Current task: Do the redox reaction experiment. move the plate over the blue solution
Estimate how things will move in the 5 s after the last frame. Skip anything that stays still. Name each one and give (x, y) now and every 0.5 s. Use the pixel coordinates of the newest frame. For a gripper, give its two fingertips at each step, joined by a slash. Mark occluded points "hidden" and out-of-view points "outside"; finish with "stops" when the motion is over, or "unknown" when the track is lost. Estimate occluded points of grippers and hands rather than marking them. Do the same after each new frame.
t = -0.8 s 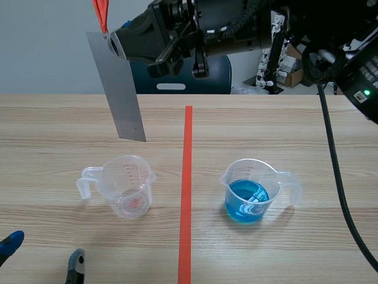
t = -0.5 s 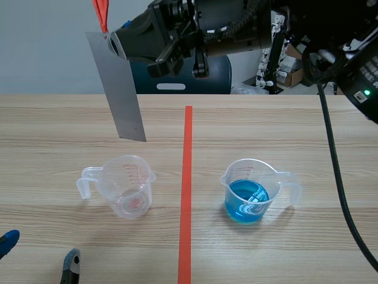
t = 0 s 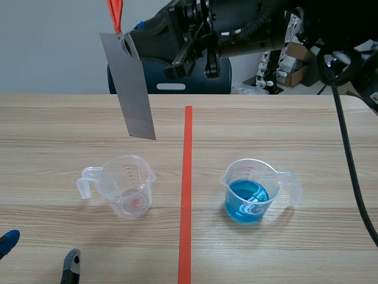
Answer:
metal plate with red tab: (129, 80) (183, 83) (246, 86) (260, 97) (262, 110) (267, 100) (266, 92) (265, 90) stops
robot's left gripper: (12, 236)/(65, 251) (12, 236)/(65, 251) (9, 240)/(58, 256) outside outside (37, 129)/(37, 129) (121, 115)/(121, 115) (182, 121)/(182, 121) (200, 138)/(200, 138) (203, 142)/(203, 142) (211, 147)/(211, 147)
robot's right gripper: (131, 43)/(131, 43) (190, 47)/(190, 47) (260, 45)/(260, 44) (279, 74)/(279, 73) (275, 83)/(275, 83) (283, 68)/(283, 67) (286, 58)/(286, 57) (286, 54)/(286, 54) stops

